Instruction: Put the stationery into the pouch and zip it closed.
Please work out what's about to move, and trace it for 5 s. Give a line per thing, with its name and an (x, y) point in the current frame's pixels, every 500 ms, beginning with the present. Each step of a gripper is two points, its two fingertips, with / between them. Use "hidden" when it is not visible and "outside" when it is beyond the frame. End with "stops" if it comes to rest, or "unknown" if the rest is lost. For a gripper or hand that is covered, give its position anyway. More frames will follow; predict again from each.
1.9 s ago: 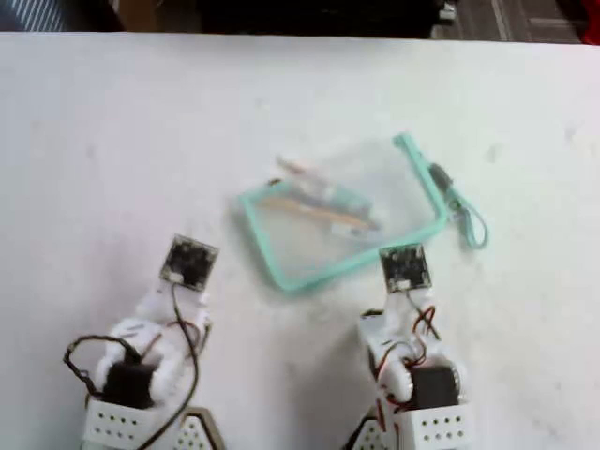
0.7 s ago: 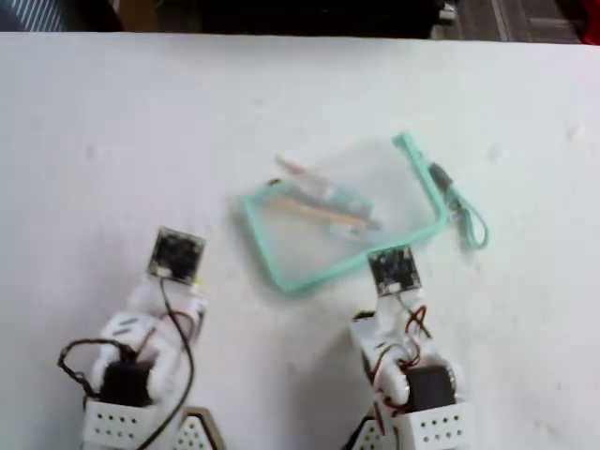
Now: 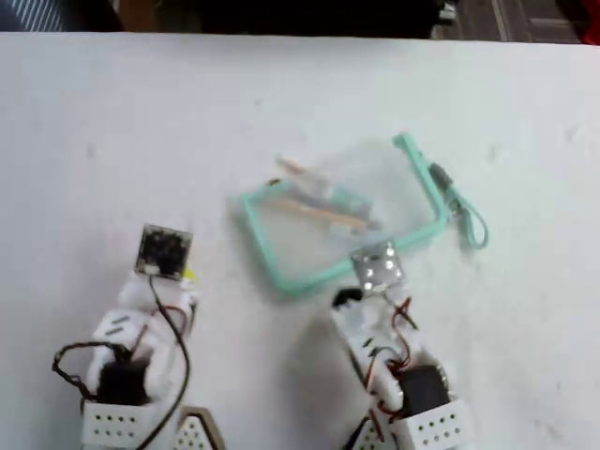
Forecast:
left gripper: (177, 261)/(184, 262) (167, 257)/(173, 259) (192, 231)/(197, 233) (221, 202)/(226, 203) (246, 173)/(255, 177) (211, 179)/(231, 183) (204, 177)/(231, 183) (215, 176)/(240, 183) (220, 176)/(243, 183) (224, 176)/(243, 183) (225, 176)/(244, 183)
right gripper: (342, 291)/(349, 289) (322, 255)/(329, 254) (337, 248)/(343, 247) (389, 233)/(395, 232) (391, 232)/(411, 228) (390, 235)/(402, 233) (401, 224)/(407, 223) (414, 200)/(429, 196) (420, 191)/(440, 183) (424, 185)/(447, 173) (418, 187)/(442, 174)

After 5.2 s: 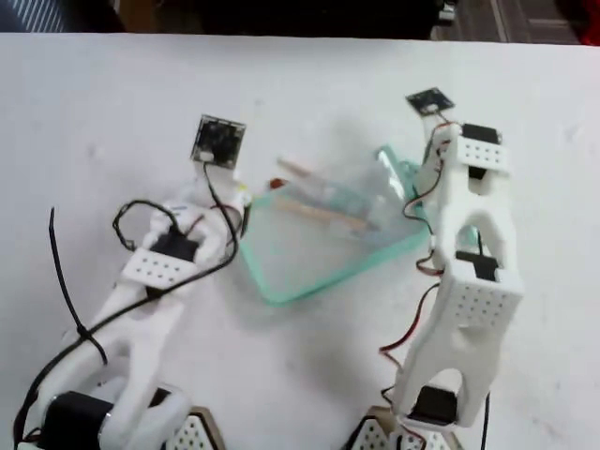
translucent pouch with teal zipper: (331, 224) (311, 234) (310, 235) (311, 236) (310, 234) (310, 208) (305, 214) (282, 276) (258, 295) (230, 291) (203, 305)
left gripper: (225, 176)/(244, 183) (225, 174)/(245, 180) (224, 174)/(245, 180) (222, 173)/(247, 179) (220, 170)/(254, 182) (211, 181)/(256, 201) (189, 225)/(236, 249) (175, 269)/(221, 299) (172, 297)/(216, 334) (160, 274)/(217, 301) (150, 280)/(207, 309)
right gripper: (412, 190)/(437, 176) (394, 191)/(423, 173) (396, 187)/(416, 175) (403, 173)/(413, 166) (394, 144)/(403, 138) (361, 133)/(371, 125) (318, 179)/(328, 170) (277, 223)/(288, 213) (240, 222)/(249, 211) (232, 223)/(241, 212) (235, 249)/(242, 237)

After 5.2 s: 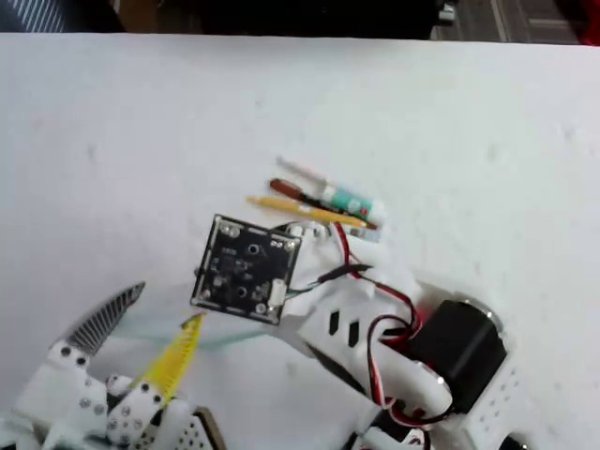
translucent pouch with teal zipper: (192, 311) (192, 314) (194, 325) (211, 321) (255, 239) (270, 220) (260, 240) (251, 255) stops
left gripper: (145, 282)/(203, 312) (190, 279)/(234, 327) (207, 273)/(245, 327) (236, 274)/(261, 314) (234, 238)/(255, 262) (246, 214)/(262, 223) (241, 229)/(257, 238) (238, 242)/(254, 249) (238, 242)/(254, 249) (238, 243)/(255, 251) (240, 248)/(260, 260)
right gripper: (235, 260)/(243, 247) (232, 267)/(239, 254) (252, 296)/(258, 282) (255, 298)/(260, 283) (279, 219)/(287, 205) (273, 212)/(281, 200) (266, 220)/(274, 207) (256, 231)/(277, 206) (245, 250)/(277, 208) (237, 261)/(271, 217) (240, 252)/(270, 213)

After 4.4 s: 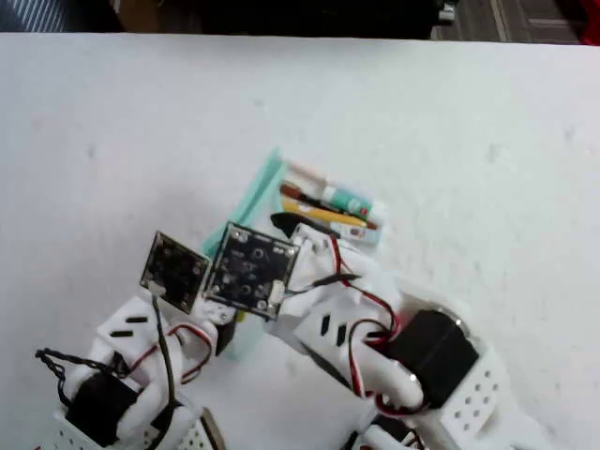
translucent pouch with teal zipper: (250, 255) (250, 258) (249, 260) (248, 262) (250, 261) (255, 253) (258, 250) (261, 247) (268, 245) (275, 243) (267, 240)
left gripper: (238, 242)/(254, 249) (239, 247)/(259, 258) (241, 252)/(264, 268) (242, 258)/(269, 277) (222, 251)/(266, 273) (221, 248)/(242, 256) (225, 245)/(245, 252) (229, 244)/(249, 250) (238, 254)/(259, 260) (244, 262)/(266, 268) (233, 256)/(255, 262)
right gripper: (236, 263)/(271, 217) (240, 254)/(270, 213) (243, 244)/(269, 209) (247, 234)/(268, 205) (256, 226)/(267, 211) (257, 218)/(268, 205) (268, 189)/(278, 176) (287, 174)/(298, 162) (300, 158)/(310, 148) (318, 151)/(328, 142) (336, 166)/(354, 147)

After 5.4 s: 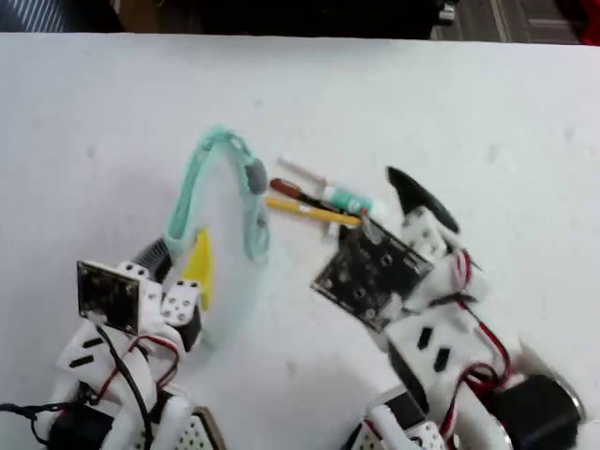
translucent pouch with teal zipper: (218, 236) (223, 229) (172, 210) (175, 214) (185, 212) (201, 214) (218, 218) (241, 219) (251, 218) stops
pale pink and lilac pen: (330, 185) (330, 185) (330, 185) hidden hidden hidden (349, 178) (393, 158) (458, 119) (442, 144) (399, 192)
green and white glue stick: (352, 202) (352, 202) (352, 202) hidden hidden hidden (356, 215) stops
left gripper: (181, 228)/(204, 228) (184, 218)/(206, 216) (126, 208)/(150, 195) (128, 209)/(153, 197) (135, 209)/(160, 197) (157, 210)/(181, 201) (182, 213)/(206, 210) (208, 222)/(238, 228) (218, 227)/(255, 237) stops
right gripper: (341, 225)/(388, 167) (364, 202)/(386, 174) (310, 178)/(334, 155) (283, 178)/(307, 153) (289, 184)/(308, 160) (299, 184)/(310, 168) (310, 172)/(316, 159) (357, 143)/(365, 132) (419, 104)/(430, 95) (412, 122)/(429, 114) (381, 161)/(406, 155)

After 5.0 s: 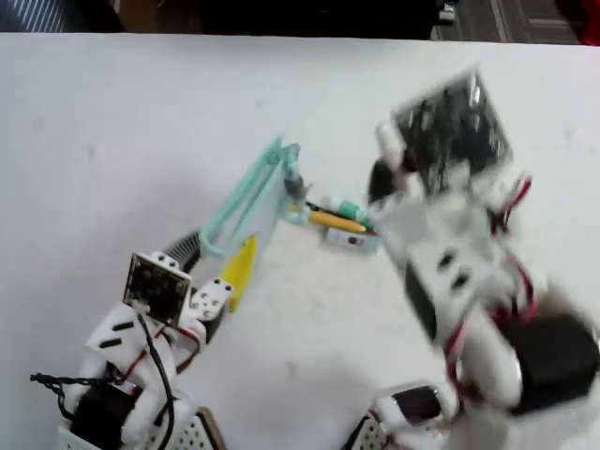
translucent pouch with teal zipper: (249, 218) (249, 218) (250, 218) (252, 218) (251, 219) (247, 220) (235, 223) (224, 225) stops
pale pink and lilac pen: (399, 192) (382, 180) (349, 170) (314, 166) hidden (361, 273) stops
left gripper: (218, 227)/(254, 235) (219, 227)/(255, 236) (220, 227)/(257, 237) (222, 227)/(259, 236) (221, 226)/(257, 236) (217, 226)/(253, 236) (203, 222)/(242, 229) (191, 219)/(232, 223) stops
right gripper: (381, 161)/(406, 155) (370, 146)/(399, 139) (341, 133)/(374, 126) (279, 106)/(306, 101) (274, 123)/(285, 117) (365, 245)/(377, 232) (347, 272)/(354, 251) (332, 295)/(335, 266) (331, 294)/(332, 267) (329, 291)/(328, 270) (327, 290)/(325, 273)

